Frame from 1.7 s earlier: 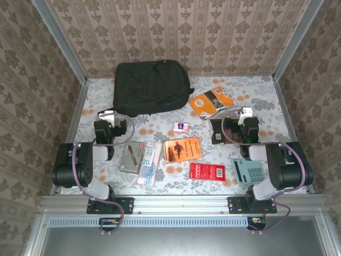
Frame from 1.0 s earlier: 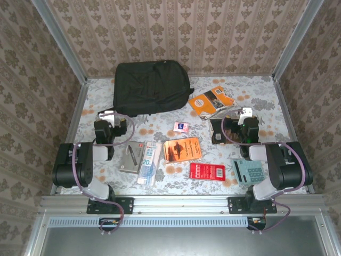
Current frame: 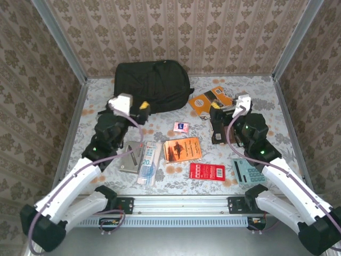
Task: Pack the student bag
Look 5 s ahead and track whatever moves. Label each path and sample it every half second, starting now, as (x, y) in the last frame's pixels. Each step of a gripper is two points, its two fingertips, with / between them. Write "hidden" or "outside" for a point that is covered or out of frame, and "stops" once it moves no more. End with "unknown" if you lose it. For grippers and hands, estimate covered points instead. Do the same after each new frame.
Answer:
black backpack: (151, 87) (151, 87) (151, 87) (148, 89) (143, 91) (135, 95) (134, 94) (134, 94) (137, 95) (136, 95) (135, 98)
robot's left gripper: (121, 98)/(143, 103) (116, 108)/(135, 101) (119, 122)/(131, 108) (122, 115)/(131, 102) (115, 115)/(126, 102) (118, 92)/(135, 84) (156, 94)/(169, 94) (168, 98)/(175, 98) (175, 101)/(176, 101) (169, 97)/(169, 97) (166, 103)/(166, 104)
robot's right gripper: (215, 102)/(236, 98) (210, 85)/(230, 87) (184, 87)/(196, 91) (187, 88)/(188, 89) (173, 105)/(173, 106) (160, 118)/(167, 121) (195, 103)/(204, 108) (200, 110)/(208, 115) (202, 110)/(209, 114) (180, 125)/(188, 126) (188, 122)/(196, 123)

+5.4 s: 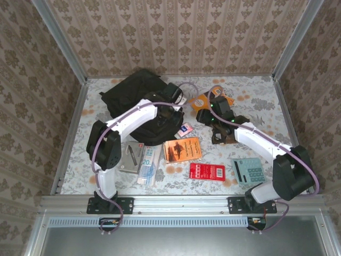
black backpack: (145, 107) (149, 108) (152, 107) (152, 104) (146, 104) (144, 105) stops
robot's left gripper: (177, 120)/(177, 120) (170, 116)/(178, 119) (114, 126)/(123, 120) (122, 121)/(129, 116) (120, 99)/(128, 93) (133, 98)/(141, 93) (141, 103)/(150, 99) (147, 107)/(155, 103) (151, 110)/(159, 105) (153, 113)/(160, 107) (157, 112)/(162, 105)
robot's right gripper: (200, 115)/(209, 118) (194, 94)/(203, 98) (178, 104)/(186, 106) (178, 107)/(185, 108) (160, 122)/(168, 124) (174, 104)/(182, 109) (170, 108)/(176, 112) (172, 112)/(174, 113) (171, 113)/(171, 114) (169, 106)/(169, 106) (169, 105)/(169, 105)

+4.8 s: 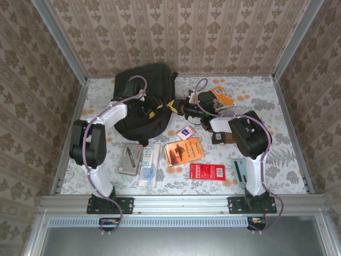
robot's left gripper: (156, 113)/(162, 106) (159, 109)/(163, 103) (163, 106)/(166, 100) (156, 110)/(161, 103) (158, 117)/(164, 110) (162, 114)/(166, 107) (161, 112)/(165, 107) (160, 110)/(161, 108) stops
robot's right gripper: (169, 105)/(169, 105) (168, 108)/(168, 108) (168, 109)/(168, 109) (168, 109)/(168, 109) (168, 109)/(168, 109) (167, 109)/(167, 109) (167, 109)/(167, 110) (165, 112)/(165, 112) (165, 112)/(168, 117) (167, 101)/(174, 106) (165, 108)/(169, 110)

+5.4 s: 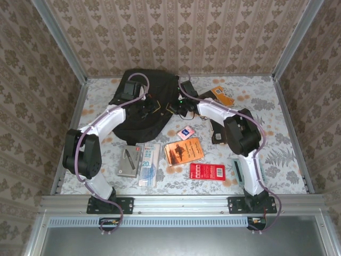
black backpack: (144, 105) (165, 97) (172, 95) (172, 95) (169, 96) (166, 98) (166, 98) (165, 98) (165, 98) (165, 98) (163, 97)
robot's left gripper: (159, 107)/(159, 107) (157, 103)/(157, 103) (146, 107)/(146, 107) (142, 110)/(142, 110) (150, 115)/(150, 115) (155, 113)/(155, 113) (155, 113)/(155, 113) (150, 115)/(150, 115) (144, 114)/(144, 114) (137, 114)/(137, 114) (136, 115)/(136, 115)
robot's right gripper: (169, 108)/(169, 109) (184, 104)/(184, 104) (187, 106)/(187, 106) (193, 106)/(194, 106) (187, 100)/(188, 100) (194, 97)/(203, 103) (173, 112)/(182, 120) (174, 111)/(177, 115) (177, 114)/(177, 114) (185, 116)/(185, 116) (187, 108)/(187, 109)

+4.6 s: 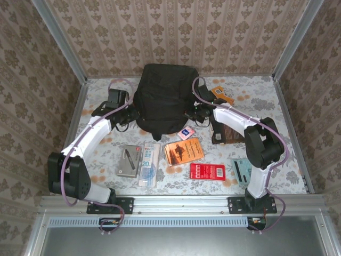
robot's left gripper: (136, 114)/(136, 114) (137, 116)/(137, 116) (147, 115)/(147, 115) (157, 112)/(157, 112) (157, 112)/(157, 112) (158, 112)/(158, 112) (149, 111)/(149, 111) (141, 111)/(142, 111) (137, 105)/(138, 105) (132, 99)/(132, 99) (129, 96)/(129, 96)
robot's right gripper: (186, 115)/(187, 115) (186, 107)/(187, 108) (183, 106)/(191, 111) (172, 110)/(179, 119) (190, 112)/(196, 119) (173, 118)/(178, 127) (175, 123)/(176, 123) stops

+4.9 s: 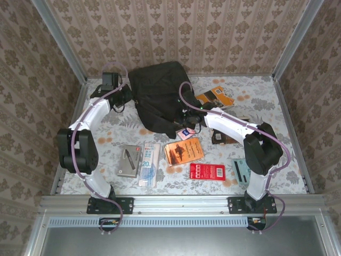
black backpack: (161, 97) (153, 99) (148, 97) (146, 94) (145, 95) (146, 97) (147, 98) (147, 98) (147, 98) (149, 98) (150, 101)
robot's left gripper: (129, 96)/(129, 96) (123, 110)/(123, 110) (111, 116)/(121, 108) (144, 99)/(158, 99) (150, 104)/(158, 105) (153, 106)/(158, 107) (153, 108)/(163, 114) (156, 111)/(164, 116) (160, 110)/(160, 110) (156, 104)/(156, 104) (145, 99)/(145, 99)
robot's right gripper: (177, 122)/(177, 122) (175, 119)/(176, 119) (181, 118)/(181, 118) (168, 106)/(168, 106) (169, 108)/(169, 108) (170, 112)/(170, 112) (172, 112)/(172, 112) (172, 112)/(172, 112) (173, 112)/(173, 112) (177, 113)/(177, 113) (179, 108)/(183, 110)

